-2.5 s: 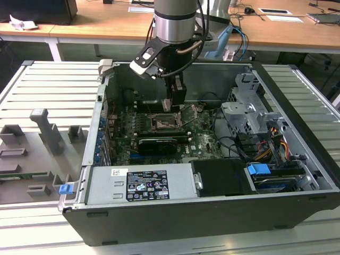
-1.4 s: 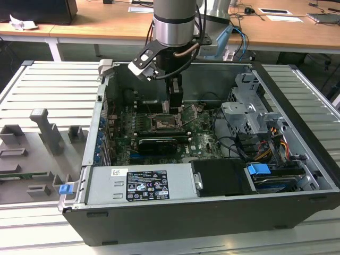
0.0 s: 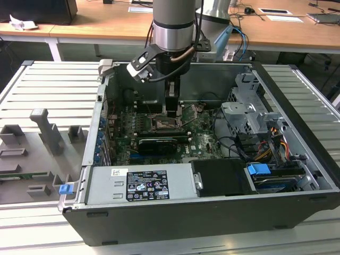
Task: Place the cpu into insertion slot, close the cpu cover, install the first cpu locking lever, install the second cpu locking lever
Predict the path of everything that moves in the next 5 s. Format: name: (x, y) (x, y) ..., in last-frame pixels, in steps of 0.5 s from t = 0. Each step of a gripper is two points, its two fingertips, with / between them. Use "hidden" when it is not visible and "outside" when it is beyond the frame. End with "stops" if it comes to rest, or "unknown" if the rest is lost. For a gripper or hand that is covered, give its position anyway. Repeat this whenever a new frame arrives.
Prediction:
silver CPU chip: (171, 110) (171, 112) (171, 113) (171, 115) (170, 116) (169, 116) (168, 115) (167, 117) (166, 118) stops
gripper: (172, 119)/(172, 108) (171, 121)/(173, 110) (171, 123)/(172, 111) (172, 124)/(171, 112) (172, 125)/(170, 113) (170, 125)/(169, 114) (169, 124)/(167, 113) (166, 126)/(165, 115) (166, 128)/(164, 117) stops

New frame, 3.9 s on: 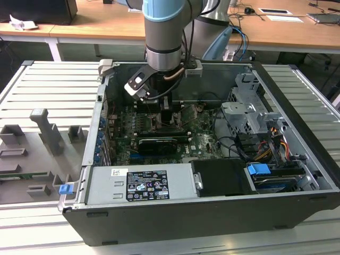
gripper: (166, 127)/(164, 116) (166, 129)/(165, 118) (166, 129)/(165, 118) (166, 130)/(165, 119) (166, 130)/(165, 119) (166, 130)/(165, 118) (166, 129)/(165, 117) (166, 126)/(165, 115) (166, 123)/(166, 119) (166, 120)/(166, 120) (166, 119)/(166, 118)

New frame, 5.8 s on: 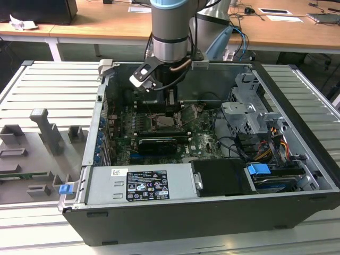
gripper: (169, 118)/(169, 118) (170, 117)/(170, 117) (170, 116)/(170, 116) (171, 112)/(171, 112) (171, 105)/(171, 104) (177, 104)/(177, 104) (178, 104)/(178, 104) (178, 104)/(178, 104) stops

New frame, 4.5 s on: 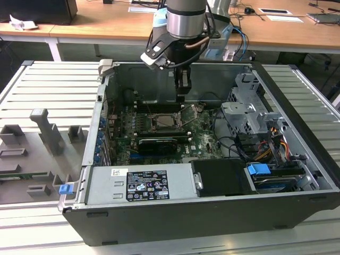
gripper: (180, 104)/(180, 104) (181, 104)/(181, 104) (182, 104)/(182, 104) (183, 104)/(183, 104) (184, 104)/(184, 104) (185, 104)/(185, 104) (186, 104)/(186, 104) (187, 104)/(186, 104) (187, 104)/(187, 104) (188, 104)/(188, 104) (193, 105)/(193, 105)

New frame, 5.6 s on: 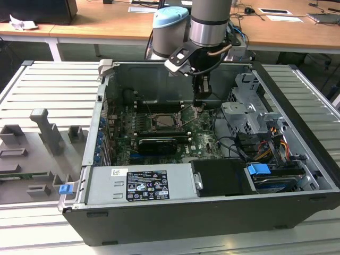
gripper: (197, 108)/(197, 108) (202, 110)/(202, 109) (203, 111)/(203, 111) (202, 114)/(202, 113) (199, 114)/(199, 114) stops

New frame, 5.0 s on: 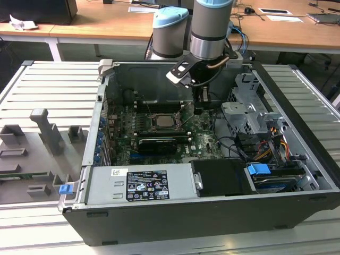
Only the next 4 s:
gripper: (197, 115)/(197, 115) (197, 116)/(197, 116) (196, 116)/(196, 116) (196, 116)/(196, 116) (196, 117)/(196, 117) (194, 117)/(194, 117) (192, 117)/(192, 117) stops

